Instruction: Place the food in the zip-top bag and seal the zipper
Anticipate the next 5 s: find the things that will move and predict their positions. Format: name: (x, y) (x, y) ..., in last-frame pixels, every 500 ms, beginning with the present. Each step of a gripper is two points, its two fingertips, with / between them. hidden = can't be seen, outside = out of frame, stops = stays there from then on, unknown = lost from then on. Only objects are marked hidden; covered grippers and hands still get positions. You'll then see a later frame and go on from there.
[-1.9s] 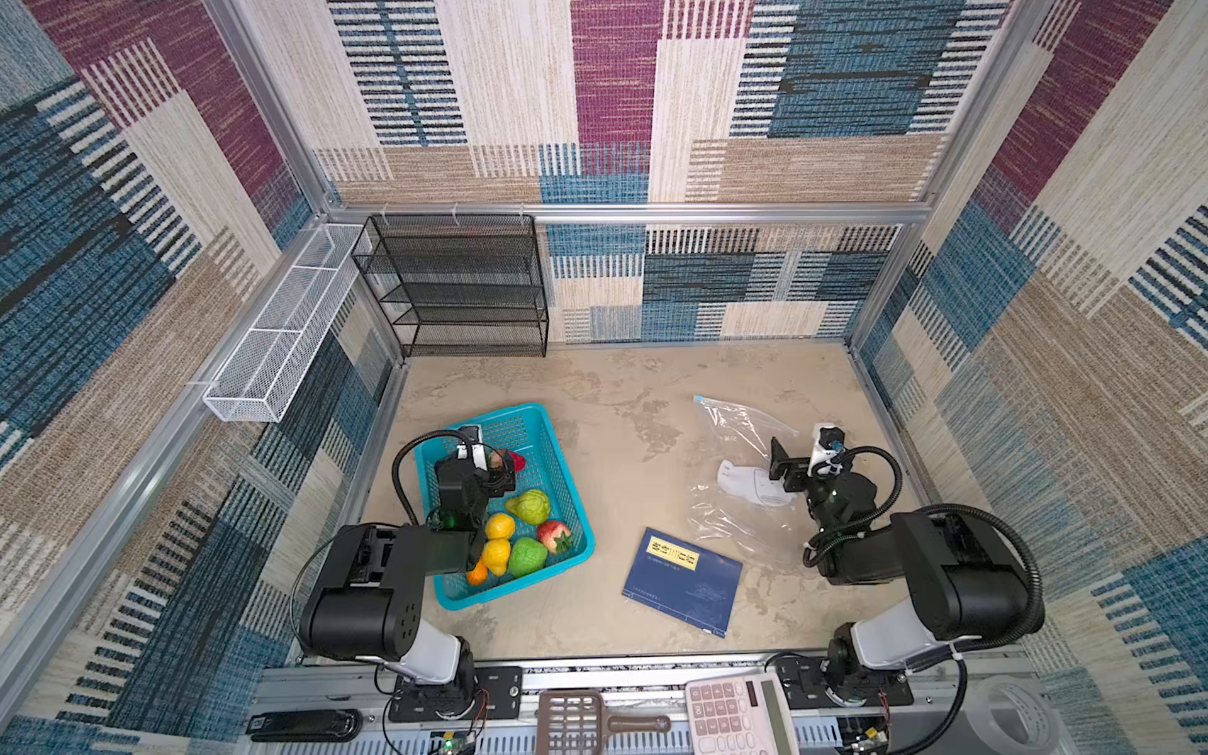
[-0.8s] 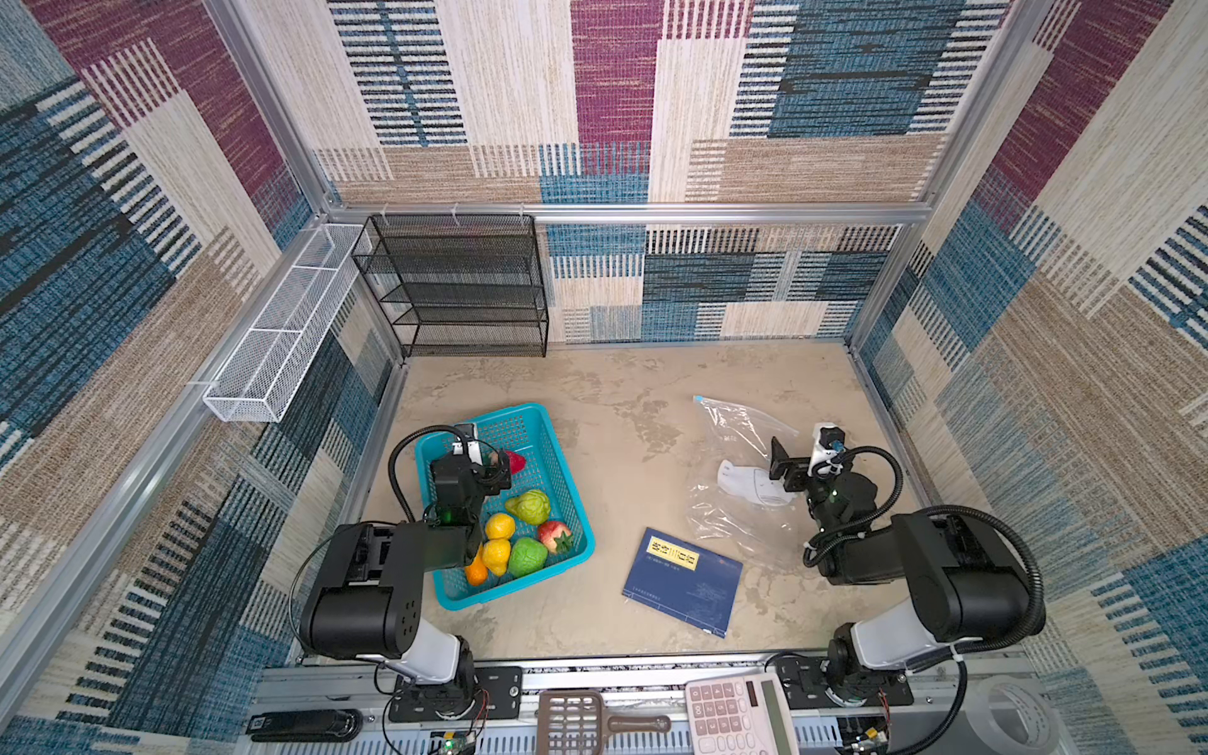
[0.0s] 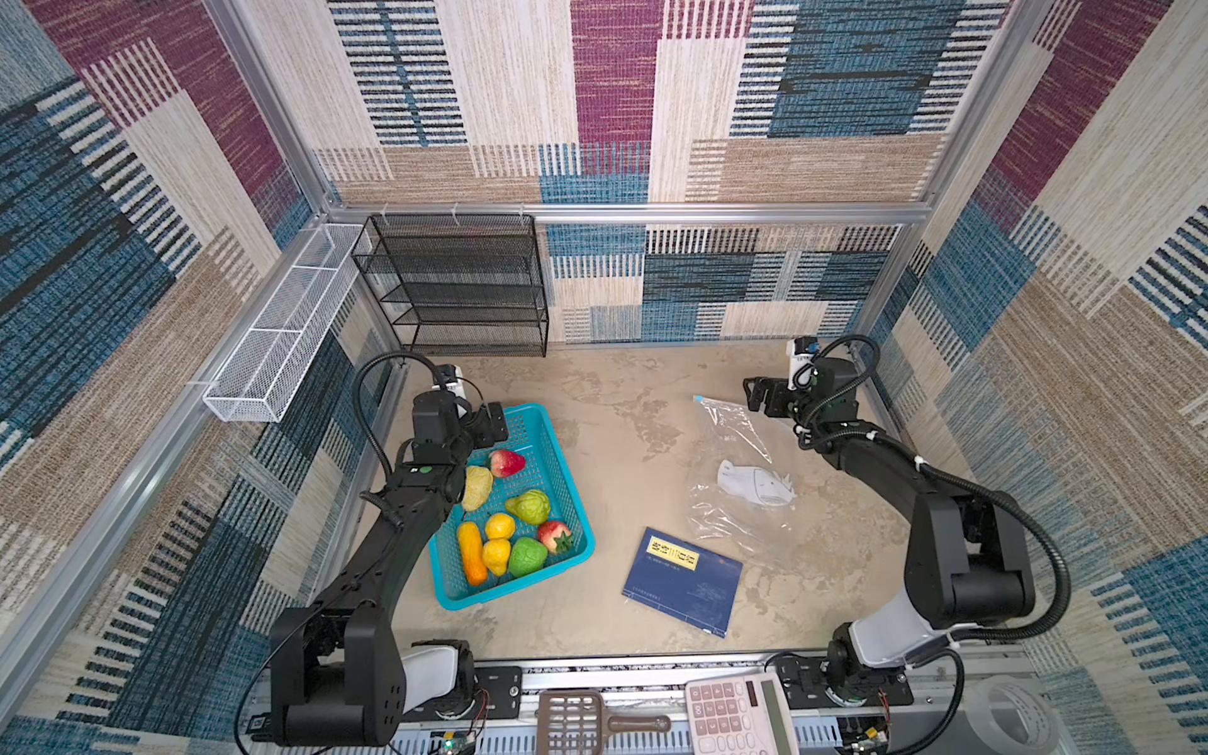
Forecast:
clear zip-top bag: (749, 483) (749, 483) (748, 480) (735, 438) (722, 395) (697, 420) (668, 451) (649, 462) (648, 460) (645, 456) (651, 447)
robot's left gripper: (451, 413)/(500, 406) (491, 421)/(531, 414) (505, 421)/(544, 415) (504, 420)/(543, 414) (508, 419)/(547, 414) (566, 432)/(604, 438) (655, 464)/(696, 480) (678, 463)/(713, 476) (690, 463)/(693, 464) (667, 447)/(670, 447) (656, 448)/(676, 450)
robot's right gripper: (746, 381)/(788, 384) (732, 394)/(762, 386) (718, 409)/(746, 397) (728, 410)/(728, 410) (745, 340)/(745, 340) (726, 378)/(726, 378) (700, 419)/(700, 419) (699, 424)/(699, 424) (692, 421)/(699, 429) (695, 423)/(726, 432) (700, 448)/(701, 448)

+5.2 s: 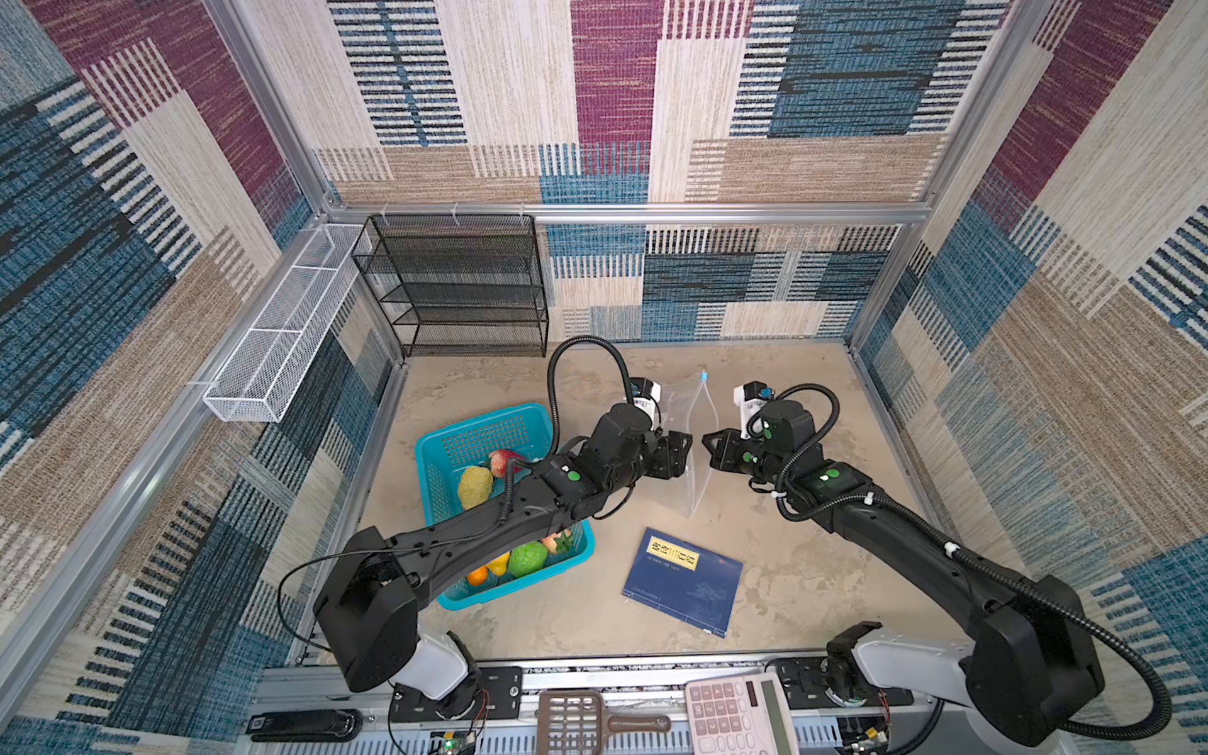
clear zip-top bag: (659, 442) (672, 438) (700, 417) (723, 396) (695, 441) stops
round yellow-orange fruit: hidden hidden (500, 527) (500, 527) (500, 527) (500, 527) hidden hidden hidden (525, 521) hidden
robot's left gripper: (655, 434)/(690, 438) (668, 417)/(705, 425) (687, 412)/(688, 412) (696, 406)/(697, 406) (644, 436)/(645, 436) (595, 441)/(633, 441) (508, 497)/(550, 490) (484, 527)/(522, 514) (492, 525)/(525, 513) (505, 506)/(538, 495) (498, 524)/(535, 511)
robot's right gripper: (703, 439)/(703, 439) (698, 436)/(698, 436) (729, 405)/(729, 405) (763, 367)/(763, 367) (691, 426)/(691, 426) (677, 429)/(677, 429) stops

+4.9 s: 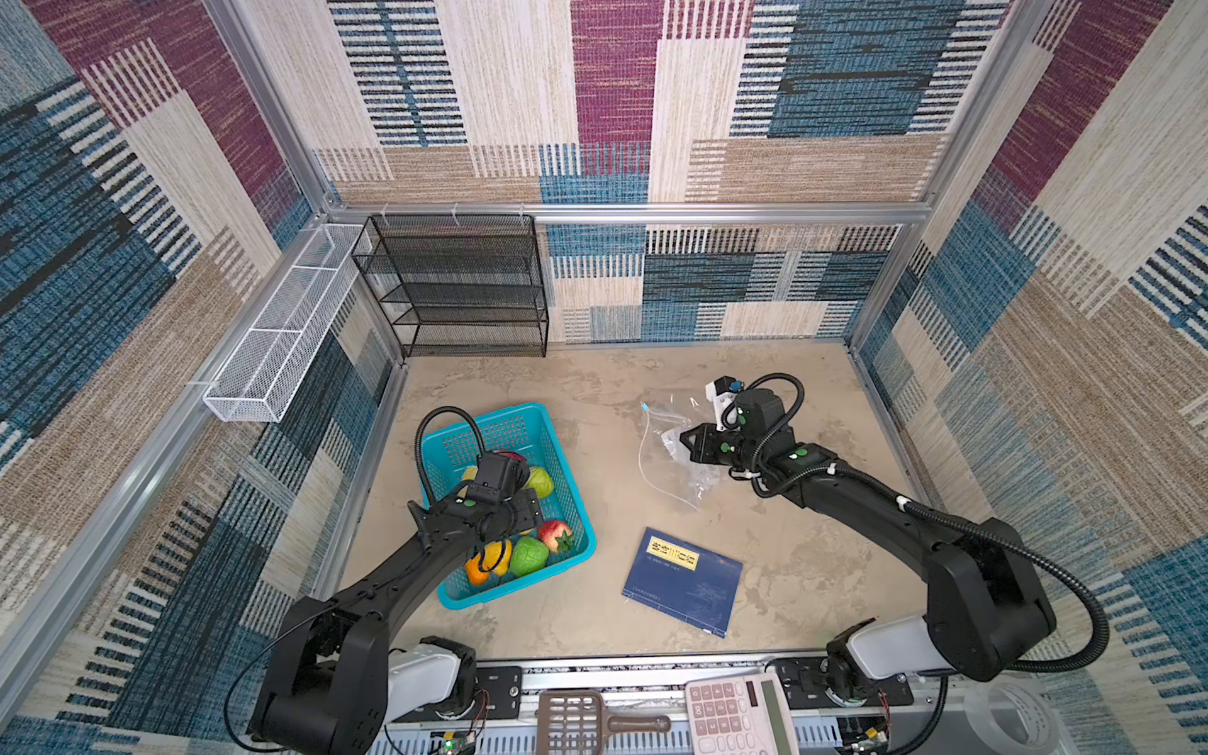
clear zip-top bag: (695, 449) (697, 449) (697, 449) (699, 451) (700, 453) (707, 459) (717, 468) (716, 466) (705, 463) (695, 454) (698, 436)
round yellow-orange fruit: hidden (523, 521) hidden (552, 474) (630, 464) hidden hidden (679, 472) (676, 469) (665, 461) (669, 445)
robot's left gripper: (497, 523)/(534, 510) (511, 519)/(537, 510) (510, 505)/(532, 497) (543, 471)/(564, 466) (637, 455)/(657, 455) (656, 453)/(676, 452) (664, 449)/(690, 447) (652, 449)/(684, 446) (566, 450)/(600, 441) (611, 453)/(636, 449) (653, 440)/(654, 440)

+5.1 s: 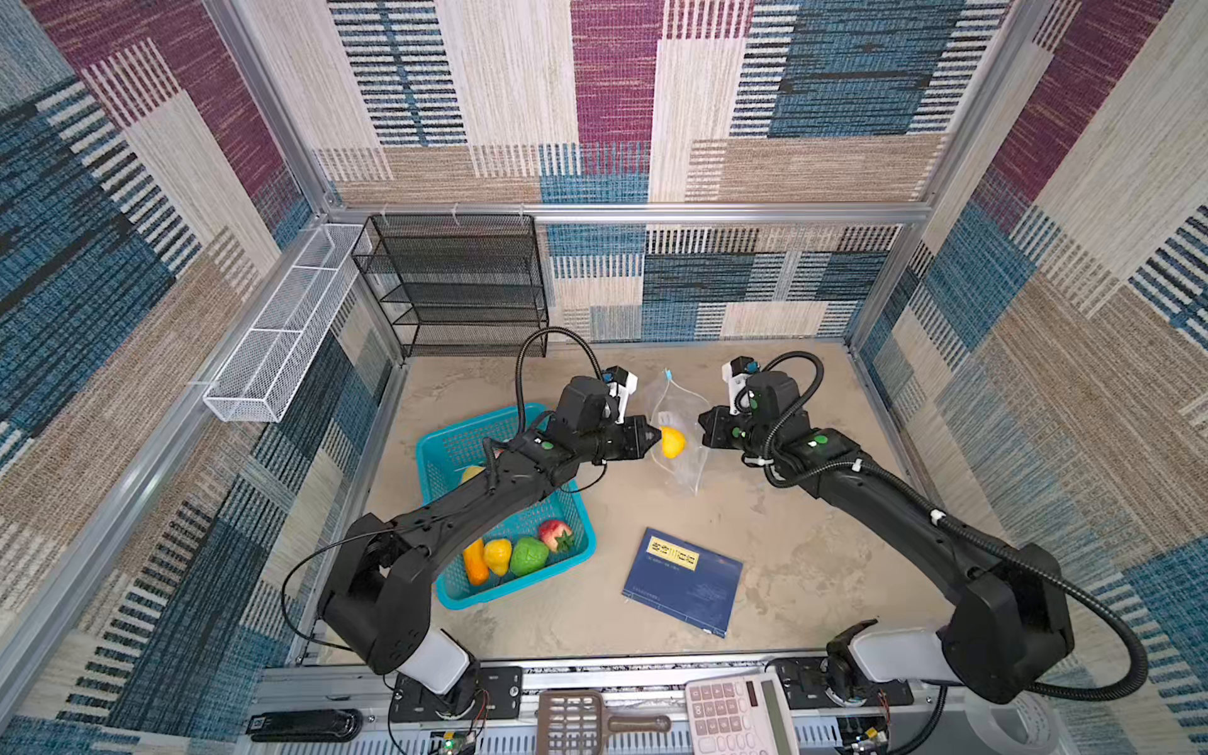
clear zip-top bag: (698, 432) (721, 437) (715, 446) (702, 455) (713, 463) (724, 467) stops
teal plastic basket: (504, 504) (504, 504) (504, 504) (504, 504) (516, 501) (542, 492) (555, 487) stops
round yellow-orange fruit: (670, 442) (748, 461) (759, 471) (744, 472) hidden hidden hidden hidden hidden hidden hidden
pale yellow potato: (476, 487) (476, 487) hidden hidden hidden hidden hidden (525, 472) (526, 472) (526, 472) (543, 466)
red apple-like fruit: hidden (506, 462) hidden hidden (517, 455) hidden hidden (557, 447) (558, 447) (560, 446) hidden
green pear: hidden hidden hidden (534, 483) hidden (579, 474) stops
red strawberry with green leaves: (555, 536) (555, 536) (555, 536) (555, 536) (566, 533) (589, 526) (600, 523) stops
green lime-like fruit: (528, 555) (528, 555) (528, 555) (528, 555) (539, 552) (562, 545) (574, 542) stops
yellow pear-shaped fruit: (498, 555) (498, 555) (498, 555) (498, 555) (509, 552) (534, 542) (547, 536) stops
long orange fruit: (474, 553) (474, 553) (474, 553) (474, 553) (485, 550) (510, 540) (521, 534) stops
robot's left gripper: (659, 435)/(660, 435) (673, 438)/(673, 438) (650, 451)/(658, 449) (547, 462)/(586, 448) (558, 467)/(595, 455) (603, 458)/(638, 451) (565, 450)/(605, 446) (503, 467)/(545, 458) (508, 462)/(544, 454) stops
robot's right gripper: (700, 418)/(700, 418) (725, 405)/(725, 405) (702, 430)/(702, 430) (684, 434)/(684, 434) (698, 450)/(698, 450) (714, 455)/(714, 455) stops

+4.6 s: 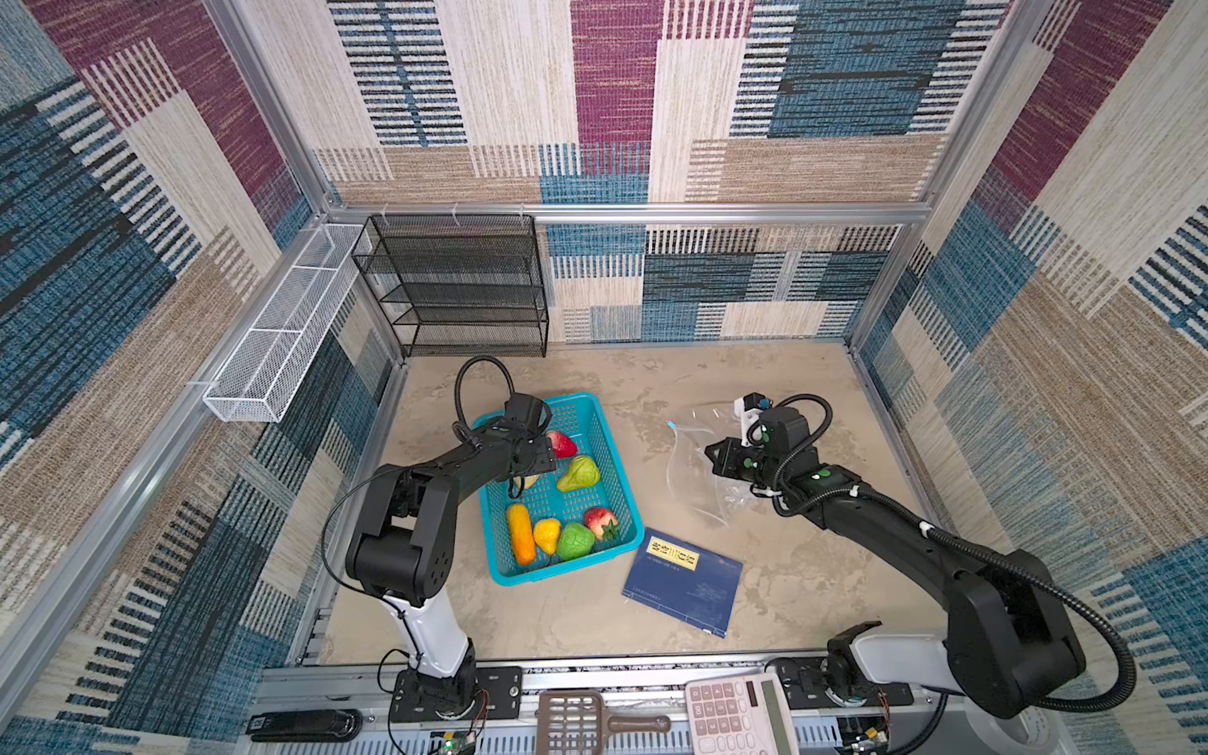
pale yellow potato: (527, 472) (549, 463) (572, 455) (658, 457) (679, 458) (685, 459) (678, 458) (688, 472) (727, 488) (740, 488) (738, 487)
robot's left gripper: (511, 467)/(545, 460) (516, 453)/(541, 448) (568, 446)/(591, 441) (655, 451)/(677, 449) (678, 457)/(701, 454) (678, 450)/(701, 448) (672, 450)/(694, 445) (669, 455)/(699, 448) (660, 448)/(693, 443) (575, 441)/(609, 431) (536, 450)/(569, 433)

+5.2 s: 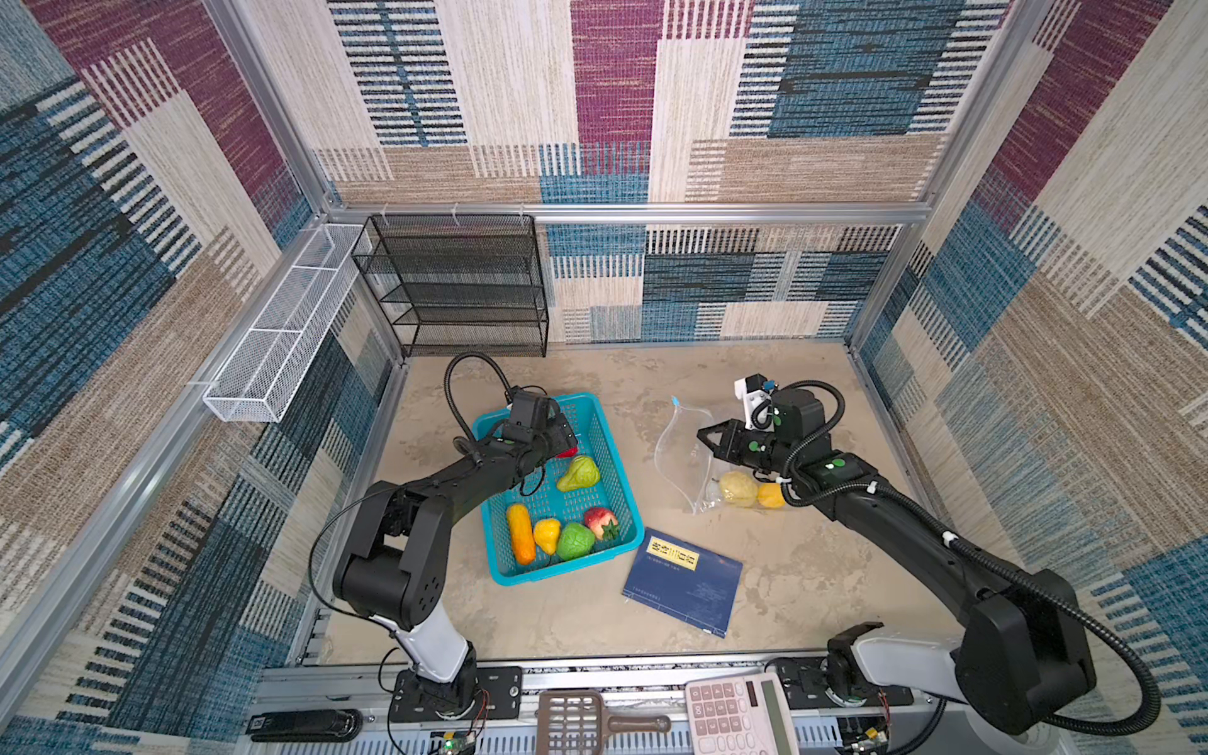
red apple-like fruit: (562, 445) (564, 445) (556, 449) (558, 451) (558, 453) (553, 461) (548, 469) stops
robot's left gripper: (537, 446)/(569, 430) (541, 446)/(571, 431) (527, 453)/(557, 440) (540, 443)/(570, 431) (539, 444)/(567, 435) (539, 446)/(564, 439) (524, 463)/(557, 457) (523, 469)/(560, 462) (516, 471)/(553, 464) (530, 464)/(562, 457) (532, 463)/(555, 458)

